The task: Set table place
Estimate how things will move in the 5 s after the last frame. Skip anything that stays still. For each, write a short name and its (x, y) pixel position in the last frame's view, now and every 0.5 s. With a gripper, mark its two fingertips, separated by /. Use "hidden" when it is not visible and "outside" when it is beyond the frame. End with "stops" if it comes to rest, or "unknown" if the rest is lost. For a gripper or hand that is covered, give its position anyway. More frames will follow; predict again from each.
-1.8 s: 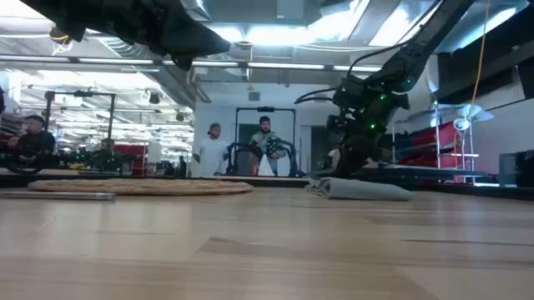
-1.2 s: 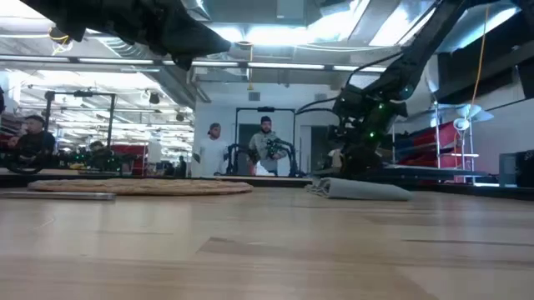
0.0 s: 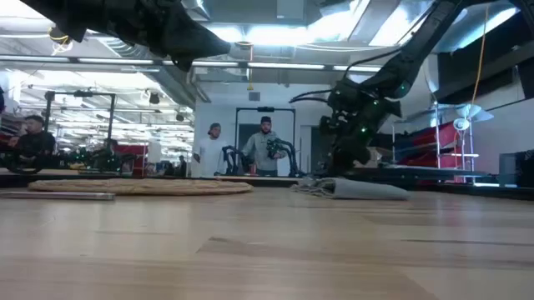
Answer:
folded gray cloth napkin: (350, 188) (335, 184) (334, 184) (329, 185) (325, 186) stops
left gripper: (229, 48)/(229, 47) (229, 48)/(229, 47) (229, 48)/(229, 47) (229, 49)/(229, 47) (229, 49)/(229, 47) (229, 49)/(229, 47) (232, 60)/(231, 58) (232, 69)/(231, 67) (230, 77)/(229, 75) (233, 74)/(233, 72) (236, 70)/(235, 68)
right gripper: (328, 178)/(335, 177) (309, 167)/(313, 167) (307, 166)/(311, 166) (303, 169)/(307, 169) (299, 173)/(303, 173) (294, 159)/(299, 159) (308, 116)/(312, 116) (320, 123)/(324, 123) (331, 145)/(335, 145) (339, 172)/(347, 173) (342, 185)/(355, 187)

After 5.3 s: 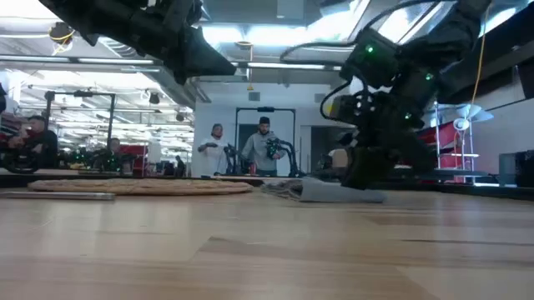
silver table knife: (52, 195) (52, 195) (52, 195) (52, 195) (52, 195) (52, 195) (52, 195) (54, 194) (60, 190) (65, 193) (63, 193)
left gripper: (235, 71)/(234, 69) (235, 71)/(234, 69) (224, 87)/(224, 86) (141, 117)/(143, 115) (36, 148)/(44, 147) (23, 179)/(44, 177) (33, 196)/(51, 193) (40, 197)/(48, 194) (56, 187)/(62, 186) (108, 168)/(113, 167) (91, 175)/(99, 173)
right gripper: (341, 186)/(359, 190) (341, 187)/(357, 190) (331, 121)/(337, 122) (334, 88)/(337, 90) (338, 91)/(341, 93) (338, 91)/(342, 94) stops

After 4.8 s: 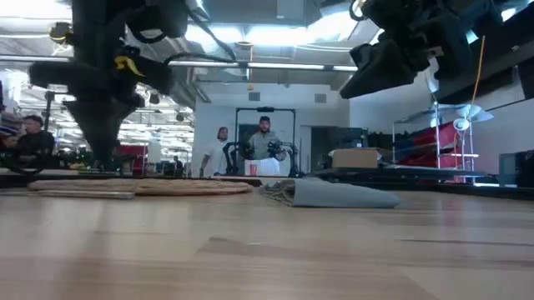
silver table knife: (63, 193) (63, 193) (66, 193) (77, 194) (83, 194) (83, 194) (84, 194) (87, 187) (97, 184) (112, 184) (127, 183)
left gripper: (102, 167)/(107, 166) (74, 188)/(88, 185) (69, 197)/(80, 194) (94, 180)/(99, 179) (103, 171)/(113, 170) (92, 186)/(104, 183) (90, 196)/(100, 193) (102, 190)/(108, 187) (116, 184)/(121, 181) (130, 178)/(134, 177) (143, 173)/(148, 172)

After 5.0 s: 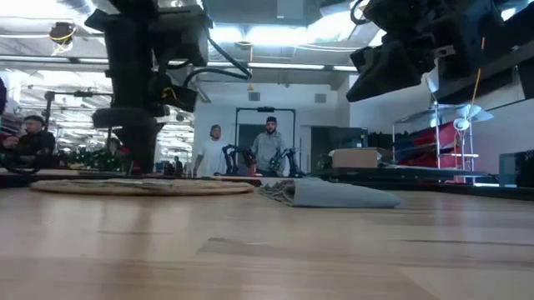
silver table knife: (127, 183) (127, 183) (129, 183) (139, 184) (142, 183) (145, 182) (142, 182) (138, 182) (132, 183) (123, 183) (125, 183)
left gripper: (143, 173)/(148, 172) (123, 180)/(131, 178) (148, 194)/(151, 188) (159, 190)/(162, 186) (171, 183)/(174, 181) (182, 177)/(185, 176) (185, 180)/(188, 179) (188, 184)/(191, 181) (191, 186)/(193, 183) (190, 185)/(193, 183) (179, 180)/(182, 179)
right gripper: (346, 96)/(350, 99) (347, 96)/(351, 99) (348, 96)/(351, 100) (348, 97)/(351, 100) (348, 104)/(352, 107) (348, 110)/(352, 113) (348, 114)/(352, 118) (349, 119)/(353, 122) stops

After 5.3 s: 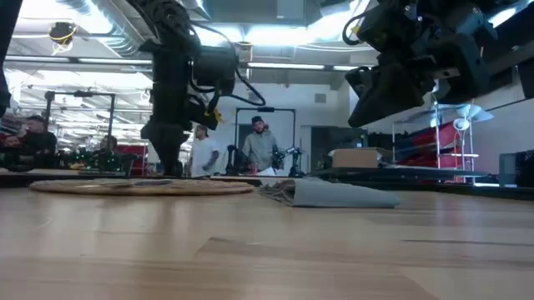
silver table knife: (124, 183) (125, 183) (127, 183) (124, 184) (118, 184) (113, 185) (113, 185) (114, 185) (122, 184) (132, 183) (138, 183)
left gripper: (167, 175)/(172, 175) (159, 179)/(164, 178) (151, 183)/(155, 182) (139, 181)/(144, 181) (123, 177)/(130, 176) (107, 174)/(115, 173) (89, 181)/(100, 179) (81, 198)/(92, 192) (116, 197)/(123, 192) (159, 195)/(162, 191) (173, 193)/(176, 189)

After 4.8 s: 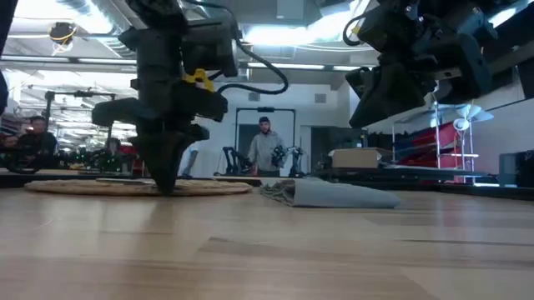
silver table knife: (136, 183) (143, 182) (144, 182) (143, 182) (141, 182) (143, 182) (146, 182) stops
left gripper: (165, 195)/(169, 191) (188, 187)/(190, 185) (195, 186)/(198, 183) (195, 187)/(198, 184) (195, 188)/(198, 185) (199, 187)/(202, 185) (205, 186)/(207, 183) (211, 181)/(214, 180) (261, 144)/(263, 142) (293, 159)/(296, 155) (311, 167)/(314, 163)
right gripper: (350, 122)/(354, 126) (350, 122)/(354, 126) (350, 122)/(354, 126) (350, 122)/(354, 126) (350, 122)/(354, 126) (350, 122)/(354, 126) (350, 122)/(354, 126) (350, 122)/(354, 126) (348, 123)/(352, 126) (346, 119)/(350, 122) (354, 94)/(358, 97)

